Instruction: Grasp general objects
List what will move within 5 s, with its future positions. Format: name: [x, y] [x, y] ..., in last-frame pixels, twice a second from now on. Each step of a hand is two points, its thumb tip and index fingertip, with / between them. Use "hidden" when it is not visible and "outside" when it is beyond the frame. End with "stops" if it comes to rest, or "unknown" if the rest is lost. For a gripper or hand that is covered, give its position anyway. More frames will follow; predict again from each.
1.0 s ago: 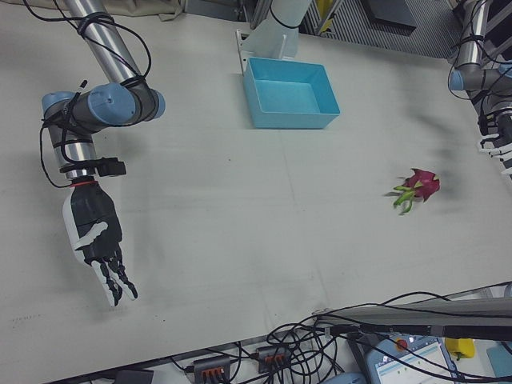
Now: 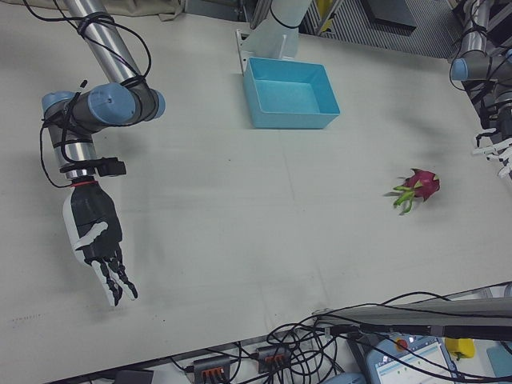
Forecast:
right five-fingered robot hand: [478, 145]/[473, 153] [460, 148]/[459, 163] [442, 152]/[445, 173] [425, 155]/[432, 182] [413, 161]/[418, 187] [401, 167]/[404, 192] [405, 170]/[407, 194] [417, 172]/[420, 196] [431, 170]/[431, 195] [425, 168]/[423, 193] [416, 167]/[411, 192]

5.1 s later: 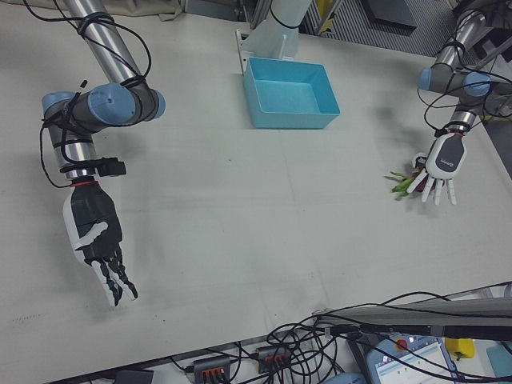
red dragon fruit with green leaves: [417, 182] [418, 182] [418, 181] [421, 171] [425, 161] [414, 150] [397, 137] [378, 121] [357, 101] [336, 82] [329, 88]
right five-fingered robot hand: [414, 166]/[409, 191] [414, 169]/[409, 194] [421, 173]/[406, 192] [421, 166]/[410, 181] [421, 159]/[414, 169] [410, 145]/[403, 157] [394, 129]/[387, 144] [376, 111]/[368, 127] [355, 90]/[344, 106] [335, 70]/[322, 86] [339, 57]/[315, 78]

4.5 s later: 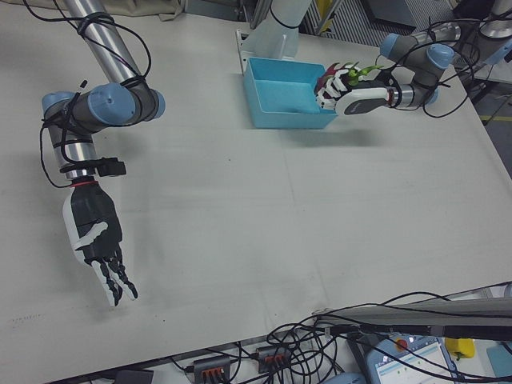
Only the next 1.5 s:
red dragon fruit with green leaves: [336, 82] [329, 87] [322, 93] [316, 98]
right five-fingered robot hand: [335, 70]/[322, 86] [339, 57]/[315, 79] [343, 45]/[308, 71] [346, 34]/[302, 65]

